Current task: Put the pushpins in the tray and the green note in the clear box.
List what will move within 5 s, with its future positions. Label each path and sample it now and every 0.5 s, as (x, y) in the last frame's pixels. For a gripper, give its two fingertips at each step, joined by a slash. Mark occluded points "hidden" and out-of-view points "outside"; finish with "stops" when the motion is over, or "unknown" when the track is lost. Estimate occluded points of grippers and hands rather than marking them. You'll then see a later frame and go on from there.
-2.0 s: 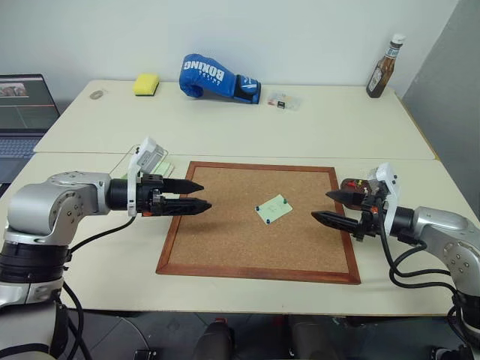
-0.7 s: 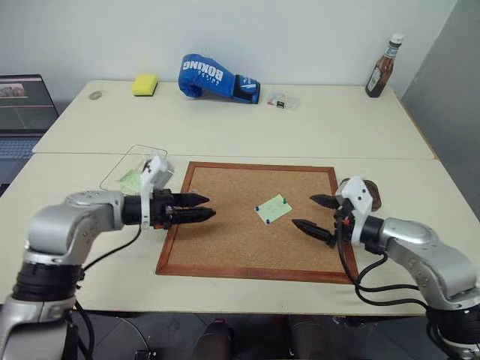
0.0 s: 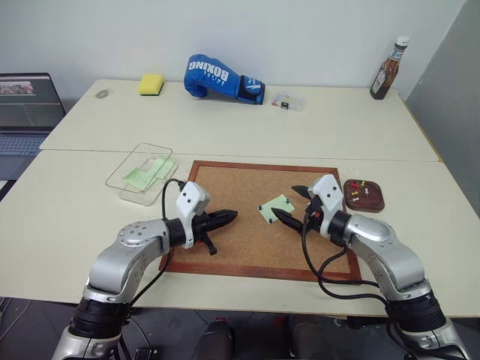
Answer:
green pushpin: (287, 202) (287, 202) (285, 201) (284, 201) (283, 197) (283, 185) hidden hidden hidden hidden hidden
right gripper: (291, 187)/(271, 209) (288, 189)/(267, 207) (285, 191)/(267, 205) (281, 192)/(273, 198) (279, 190)/(278, 193) (297, 179)/(295, 182) (377, 184)/(376, 187) (359, 180)/(357, 182) (354, 182)/(353, 184) (349, 177)/(349, 187) (333, 177)/(312, 196)

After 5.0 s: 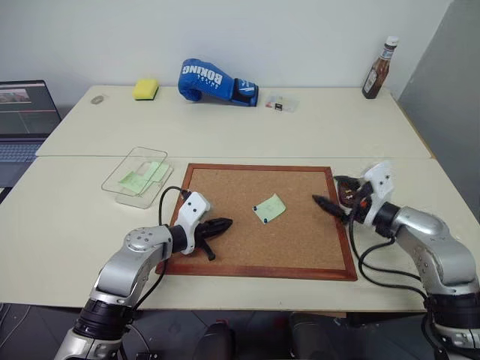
right gripper: (333, 177)/(312, 196) (271, 209)/(257, 237) (261, 211)/(251, 231) (258, 214)/(254, 220) (271, 207)/(269, 209) (328, 172)/(326, 174) (353, 176)/(351, 178) (361, 180)/(357, 184) (363, 174)/(350, 189) (355, 172)/(340, 194) (313, 178)/(301, 188)

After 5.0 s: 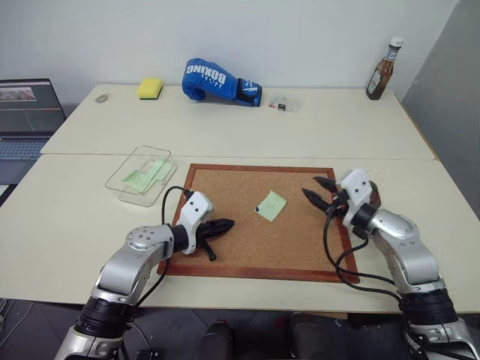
green note: (271, 206) (269, 206) (269, 206) (269, 206) (269, 199) (271, 189) (270, 178) (267, 179) (269, 182) (268, 185) (268, 188)
blue pushpin: (257, 209) (256, 209) (255, 209) (253, 209) (259, 196) (265, 179) (269, 162) (266, 160) (268, 161) hidden hidden
left gripper: (233, 220)/(235, 222) (233, 220)/(234, 222) (232, 220)/(233, 222) (231, 220)/(233, 222) (235, 211)/(240, 215) (240, 199)/(249, 207) (245, 187)/(259, 198) (259, 173)/(279, 181) (270, 178)/(276, 178) (269, 181)/(273, 182) (267, 184)/(270, 185)
right gripper: (313, 178)/(301, 188) (259, 199)/(251, 213) (252, 200)/(246, 211) (249, 203)/(247, 206) (255, 190)/(253, 193) (263, 173)/(260, 176) (267, 155)/(265, 158) (263, 152)/(261, 155) (265, 154)/(263, 157) (276, 153)/(274, 156) (287, 153)/(285, 155)

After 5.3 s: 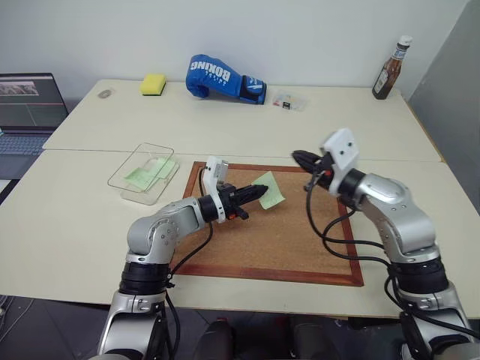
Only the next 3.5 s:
green note: (268, 190) (274, 202) (277, 204) (276, 194) (232, 166) (188, 158) (162, 169) (147, 178)
left gripper: (266, 186)/(269, 187) (274, 197)/(276, 199) (277, 199)/(279, 201) (275, 189)/(277, 191) (231, 161)/(233, 163) (184, 147)/(187, 149) (153, 148)/(158, 150) (139, 148)/(145, 150)
right gripper: (294, 152)/(292, 155) (346, 172)/(344, 174) (364, 178)/(354, 186) (367, 169)/(346, 185) (330, 153)/(307, 174) (294, 145)/(275, 169) (278, 145)/(259, 170) (271, 145)/(251, 169)

